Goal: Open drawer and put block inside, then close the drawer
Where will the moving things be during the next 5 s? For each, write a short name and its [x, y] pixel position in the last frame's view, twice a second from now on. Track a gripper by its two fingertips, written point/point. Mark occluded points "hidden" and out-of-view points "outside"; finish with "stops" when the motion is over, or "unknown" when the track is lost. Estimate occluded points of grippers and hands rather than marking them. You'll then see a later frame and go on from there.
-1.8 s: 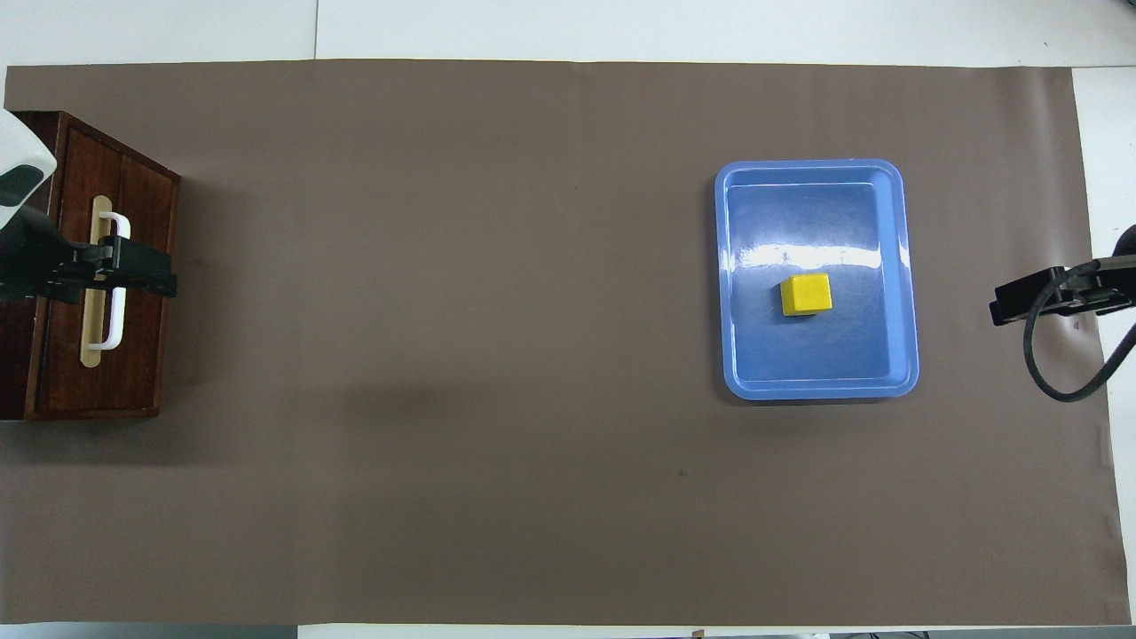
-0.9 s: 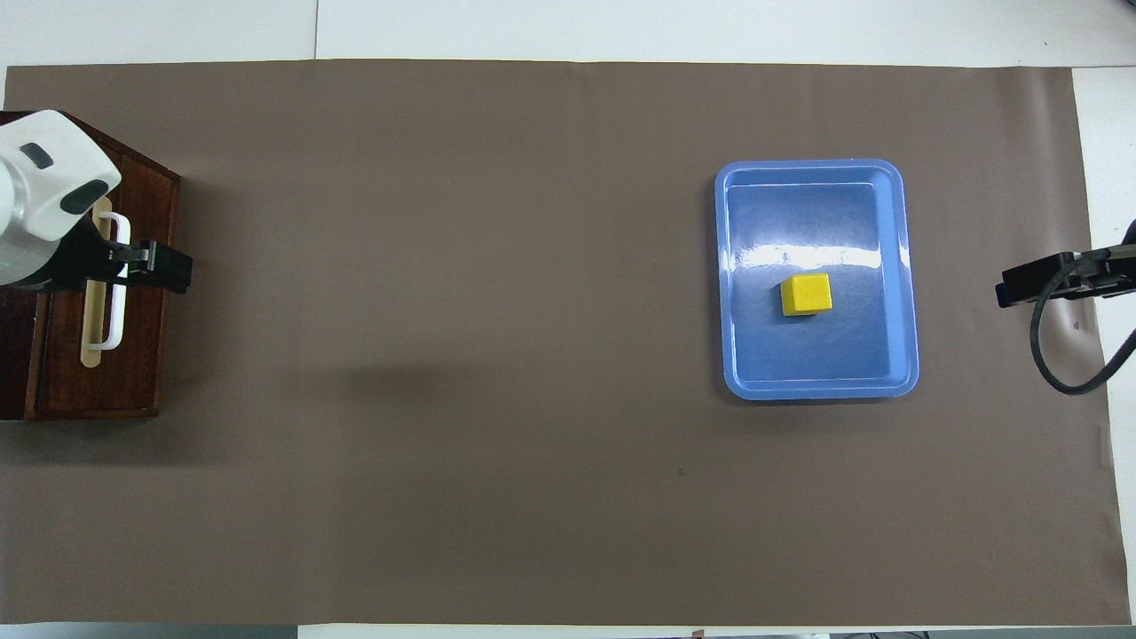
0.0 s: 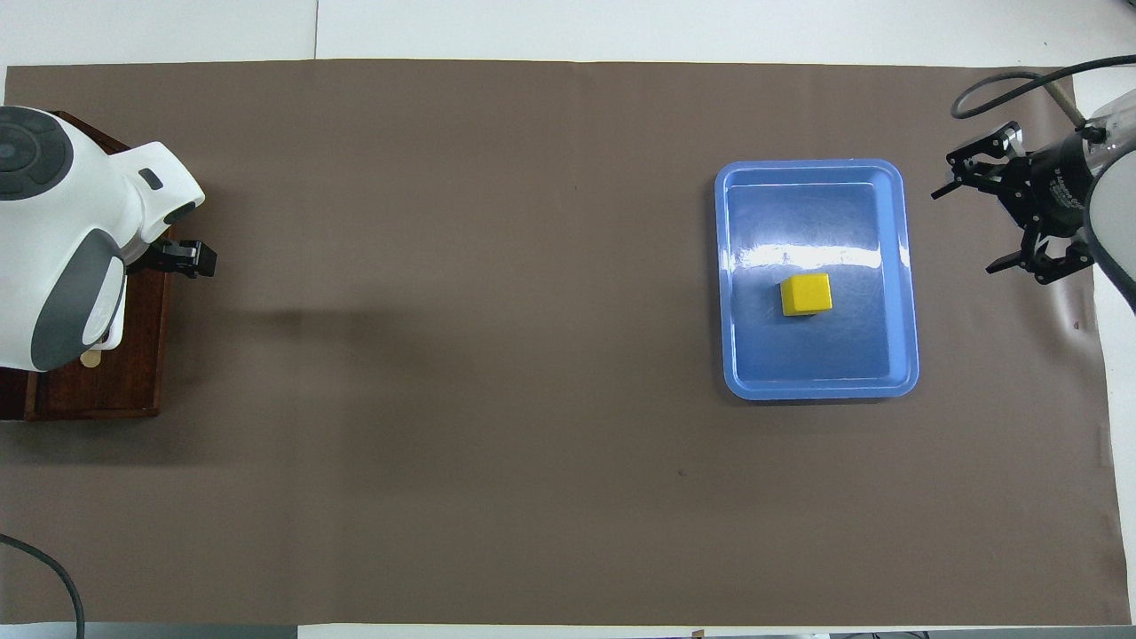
wooden drawer with white handle: [82, 277] [82, 277] [82, 277] [82, 277] [82, 277] [85, 277] [100, 277] [124, 277] [150, 277] [156, 277] [160, 278]
robot's left gripper: [189, 267]/[104, 257] [191, 276]/[109, 266] [196, 275]/[114, 266] [192, 277]/[110, 267] [192, 277]/[111, 266] [202, 264]/[121, 260] [242, 257]/[163, 255] [295, 256]/[220, 258] [345, 256]/[273, 262] [359, 257]/[287, 264] [349, 251]/[275, 261]
robot's right gripper: [989, 262]/[940, 193] [953, 267]/[938, 192] [888, 286]/[880, 221] [865, 309]/[857, 247] [849, 314]/[841, 252] [843, 323]/[835, 262] [826, 326]/[818, 265] [817, 326]/[811, 265] [815, 329]/[809, 270] [810, 324]/[805, 278] [808, 320]/[803, 285]

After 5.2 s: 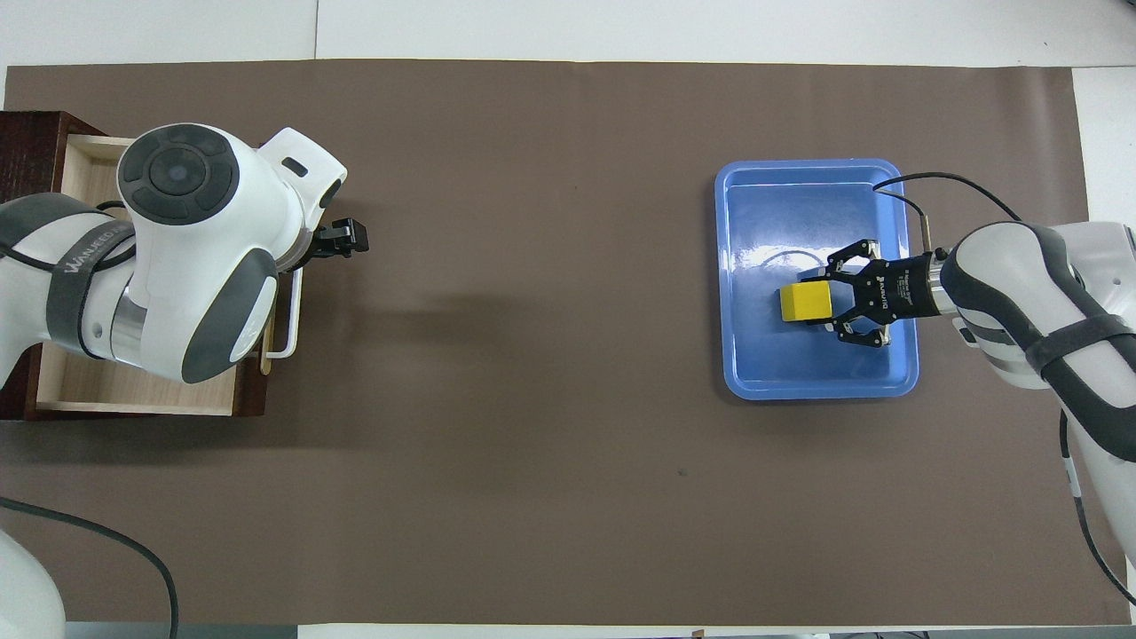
yellow block: [806, 302] [811, 279] [802, 243] [680, 234] [568, 256] [527, 264] [527, 263] [527, 263] [529, 261] [519, 254] [453, 234]
robot's left gripper: [344, 247]/[268, 257] [344, 235]/[268, 257] [341, 191]/[292, 257] [321, 174]/[317, 257] [404, 198]/[416, 277] [487, 202]/[497, 274] [496, 211]/[505, 284] [507, 235]/[517, 306] [503, 242]/[511, 285] [503, 239]/[511, 282] [439, 215]/[450, 259]
robot's right gripper: [808, 319]/[803, 284] [814, 297]/[809, 260] [803, 263]/[797, 224] [686, 255]/[682, 215] [567, 283]/[561, 241] [539, 287]/[531, 246] [538, 285]/[531, 244] [539, 285]/[532, 244] [541, 283]/[534, 242] [541, 280]/[535, 239] [571, 271]/[564, 200]

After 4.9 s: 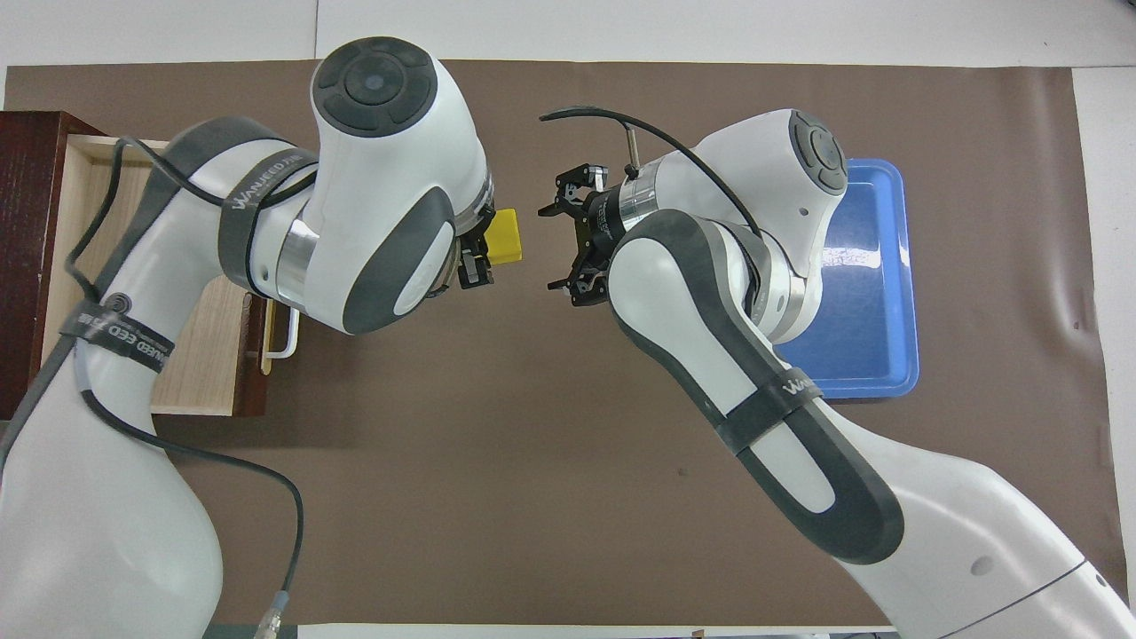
yellow block: [495, 238] [321, 224] [239, 251] [173, 278] [177, 295] [177, 295] [184, 295] hidden hidden [71, 284] hidden
wooden drawer with white handle: [162, 279] [162, 279] [162, 279] [162, 279] [162, 279] [162, 279] [162, 279] [161, 278] [155, 277] [129, 274] [94, 274]
robot's left gripper: [466, 218]/[477, 262] [296, 200]/[299, 247] [141, 210]/[133, 256] [163, 259]/[153, 302] [161, 269]/[151, 311] [143, 236]/[128, 307] [261, 213]/[253, 289] [294, 241]/[288, 311] [271, 236]/[266, 306] [200, 218]/[194, 291] [103, 222]/[93, 295]
robot's right gripper: [556, 280]/[548, 213] [699, 243]/[691, 169] [900, 273]/[871, 201] [1003, 285]/[942, 227] [1095, 299]/[997, 273] [1091, 308]/[993, 299] stops

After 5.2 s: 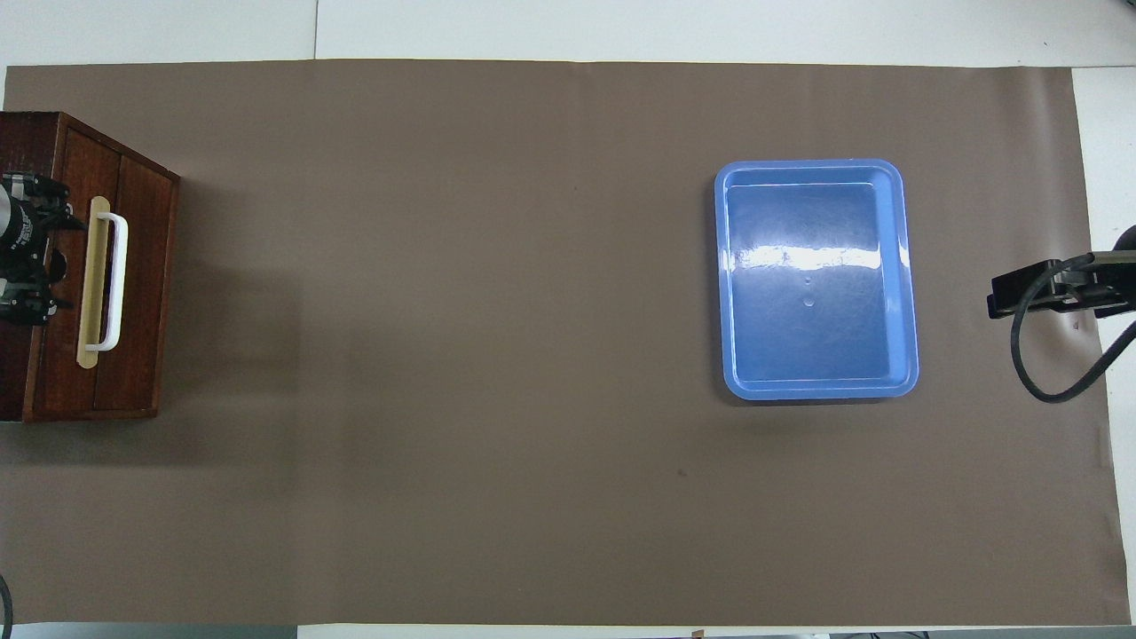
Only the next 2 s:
robot's left gripper: [72, 228]/[61, 301] [78, 230]/[59, 303] [102, 264]/[32, 327] [146, 303]/[56, 333] [155, 305]/[63, 325]

